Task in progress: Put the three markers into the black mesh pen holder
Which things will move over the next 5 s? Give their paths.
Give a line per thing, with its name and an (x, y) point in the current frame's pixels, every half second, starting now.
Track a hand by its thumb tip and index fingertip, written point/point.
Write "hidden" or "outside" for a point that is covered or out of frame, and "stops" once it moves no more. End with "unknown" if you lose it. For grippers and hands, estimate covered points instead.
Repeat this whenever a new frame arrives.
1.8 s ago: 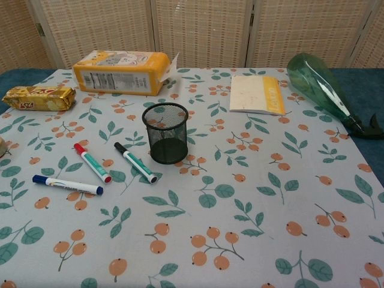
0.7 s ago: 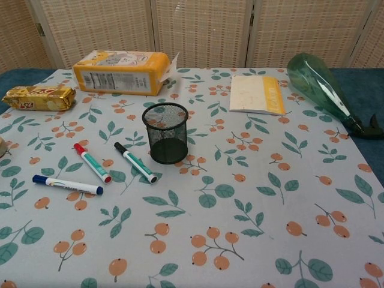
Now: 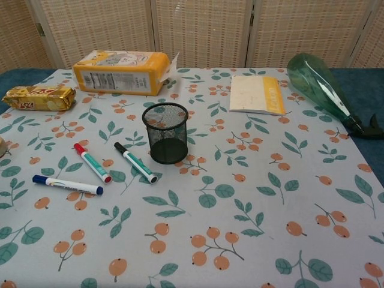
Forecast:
white marker with blue cap: (68, 185) (68, 185) (68, 185) (68, 185) (68, 183) (65, 182) (57, 171) (51, 97) (129, 44) (181, 62) (196, 84)
silver and black robot hand: outside outside (65, 187)/(79, 167) (68, 189)/(76, 175) (69, 189)/(72, 178) (68, 188)/(71, 178) (61, 178)/(63, 169) (57, 106)/(56, 89) (137, 45)/(132, 33) (187, 66)/(182, 58) (198, 85)/(199, 75)

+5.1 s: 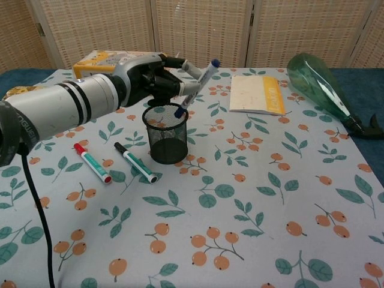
white marker with blue cap: (197, 88) (156, 122) stops
teal marker with red cap: (92, 163) (92, 163) (92, 163) (92, 163) (92, 163) (92, 163) (92, 163) (92, 163) (89, 166) (73, 122) (65, 5)
silver and black robot hand: (199, 88)/(201, 77) (167, 78)/(172, 44) (24, 96)/(49, 55) (48, 158)/(86, 125) (80, 172)/(113, 154) (84, 173)/(110, 160) (89, 176)/(108, 166) (96, 181)/(110, 171) (95, 181)/(101, 170) (77, 127)/(78, 113) outside

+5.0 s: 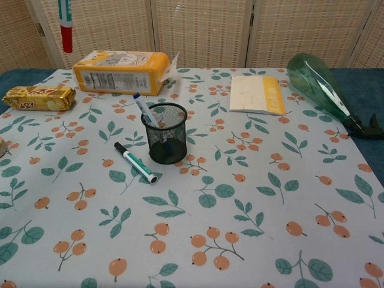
teal marker with red cap: (65, 5) (154, 32) (168, 69) (172, 96) (171, 115) (170, 123) (170, 123) (170, 123) (170, 123) stops
silver and black robot hand: outside (164, 0)/(156, 0) (177, 45)/(170, 40) (174, 77)/(171, 64) (130, 88)/(144, 56) (84, 148)/(116, 114) (88, 176)/(119, 153) (122, 173)/(144, 157) (139, 176)/(158, 161) (144, 177)/(158, 165) (148, 178)/(158, 167)

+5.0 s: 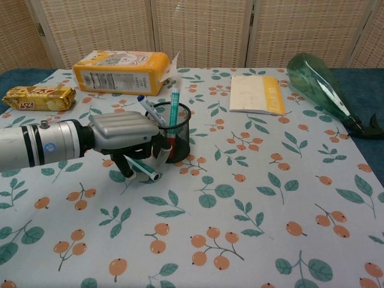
teal marker with black cap: (137, 162) (136, 161) (133, 160) (111, 111) (93, 49) (145, 57) (176, 71) (182, 89) (179, 115) (178, 120) (178, 120)
silver and black robot hand: (148, 178)/(158, 167) (146, 179)/(153, 170) (142, 178)/(149, 167) (119, 117)/(121, 102) (100, 29)/(95, 18) (154, 29)/(147, 20) (186, 45)/(180, 37) (192, 67)/(186, 59) (157, 73)/(166, 34) outside outside

